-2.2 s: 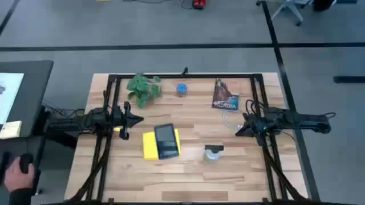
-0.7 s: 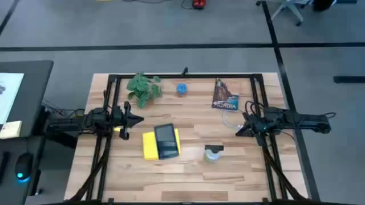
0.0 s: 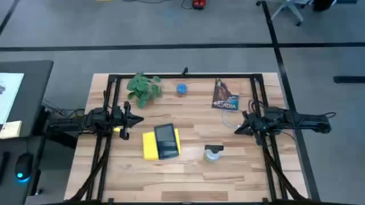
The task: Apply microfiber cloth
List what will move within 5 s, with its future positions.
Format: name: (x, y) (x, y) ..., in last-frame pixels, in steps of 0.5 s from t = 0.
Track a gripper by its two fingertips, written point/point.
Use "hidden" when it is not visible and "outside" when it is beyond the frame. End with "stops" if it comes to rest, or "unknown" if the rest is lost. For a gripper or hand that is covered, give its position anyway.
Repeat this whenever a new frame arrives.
spray bottle with black nozzle: (212, 154) (212, 154) (212, 154) (212, 154) (212, 154) (212, 154) (212, 154) (212, 154) (213, 154) (206, 156) (207, 160)
right gripper: (234, 132)/(234, 133) (253, 99)/(253, 100) (221, 110)/(221, 112) (222, 138)/(223, 140) (224, 151)/(224, 153) (224, 159)/(224, 161) (224, 154)/(224, 158) (219, 144)/(217, 157) (212, 145)/(211, 154) (205, 144)/(206, 152) (205, 147)/(206, 155)

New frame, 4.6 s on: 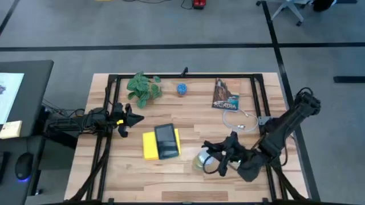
dark tablet with blue edge: (167, 141) (167, 141) (167, 141) (167, 141) (167, 141) (167, 141) (167, 141) (167, 141) (167, 141) (167, 141) (178, 136)
yellow microfiber cloth: (161, 144) (161, 144) (161, 144) (161, 144) (161, 144) (161, 144) (161, 144) (161, 144) (161, 144) (162, 144) (174, 139)
spray bottle with black nozzle: (205, 157) (208, 161) (211, 165) stops
left gripper: (144, 117)/(144, 118) (144, 115)/(144, 115) (143, 112)/(143, 113) (143, 112)/(143, 113) (143, 112)/(143, 113) (144, 116)/(144, 117) (145, 123)/(145, 124) (144, 130)/(144, 132) (145, 134)/(145, 136) (147, 135)/(147, 136) (152, 132)/(152, 133)
right gripper: (204, 143)/(205, 151) (205, 147)/(206, 155) (206, 151)/(208, 159) (207, 150)/(206, 160) (207, 149)/(204, 161) (202, 142)/(198, 152) (192, 131)/(189, 136) (185, 128)/(183, 131) (180, 130)/(177, 135) (177, 134)/(177, 137) (187, 132)/(188, 134)

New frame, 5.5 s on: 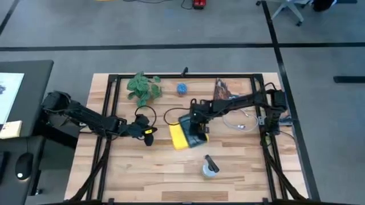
dark tablet with blue edge: (193, 130) (191, 130) (189, 130) (189, 129) (189, 128) (190, 126) (187, 127) (186, 124) (186, 119) stops
left gripper: (157, 129)/(157, 130) (163, 129)/(163, 130) (169, 129)/(169, 130) (171, 128)/(171, 130) (171, 128)/(171, 129) (172, 128)/(172, 129) (171, 129)/(171, 130) (170, 128)/(170, 131) (174, 122)/(174, 129) (179, 121)/(179, 127) (181, 124)/(181, 125)
right gripper: (201, 128)/(202, 130) (198, 126)/(201, 130) (195, 123)/(199, 130) (194, 122)/(198, 129) (194, 122)/(197, 126) (195, 121)/(196, 124) (194, 122)/(195, 125) (193, 121)/(194, 123) (194, 118)/(194, 120) (193, 117)/(193, 120) (194, 118)/(195, 123)

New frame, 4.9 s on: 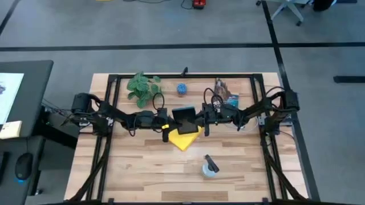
spray bottle with black nozzle: (210, 167) (210, 167) (210, 167) (209, 168) (207, 169) (207, 169) (205, 166) (203, 160) (201, 157) stops
left gripper: (182, 124)/(182, 126) (179, 122)/(179, 123) (177, 120)/(177, 121) stops
right gripper: (193, 117)/(193, 122) (199, 122)/(201, 129) (209, 131)/(212, 140) (209, 142)/(213, 154) (209, 154)/(215, 168) (206, 161)/(210, 176) (201, 160)/(204, 175) (199, 155)/(202, 168) (198, 151)/(199, 166) (196, 144)/(196, 160) (194, 143)/(194, 159)

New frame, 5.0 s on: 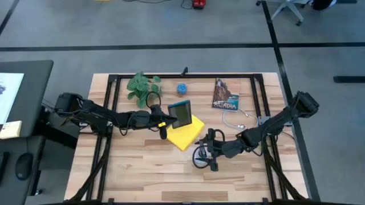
dark tablet with blue edge: (180, 114) (180, 113) (192, 117) (195, 118) (195, 117) (193, 114) (193, 113) (193, 114) (192, 113) (189, 112) (189, 112)
spray bottle with black nozzle: (201, 154) (201, 153) (201, 151) (200, 150) (200, 150) (200, 149) (200, 149) (200, 149) (201, 149) (204, 149) (209, 148)
left gripper: (177, 118)/(177, 120) (178, 117)/(178, 118) (188, 120)/(188, 121) (191, 120)/(191, 122) (190, 120)/(190, 121) (189, 118)/(189, 119) (189, 117)/(189, 118) (189, 117)/(189, 118) (188, 117)/(188, 118) (186, 115)/(186, 117) (185, 115)/(185, 116)
right gripper: (194, 143)/(194, 159) (194, 140)/(195, 155) (194, 138)/(194, 154) (194, 138)/(193, 154) (193, 138)/(193, 153) (193, 138)/(192, 153) (192, 137)/(192, 153) (192, 138)/(192, 152) (193, 140)/(194, 151) (198, 140)/(198, 151) (204, 139)/(205, 150)

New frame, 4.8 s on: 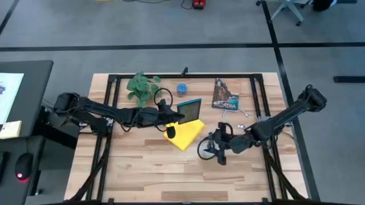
spray bottle with black nozzle: (209, 147) (211, 149) (210, 147) (208, 146) (205, 146) (202, 145) (199, 145) (197, 145) (209, 143) (229, 133) (229, 136)
right gripper: (203, 139)/(204, 150) (206, 139)/(206, 151) (205, 133)/(207, 147) (201, 132)/(206, 147) (200, 136)/(203, 146) (199, 137)/(200, 145) (198, 136)/(199, 143) (197, 137)/(197, 142) (208, 136)/(209, 141) (228, 129)/(228, 132) (228, 130)/(230, 136)

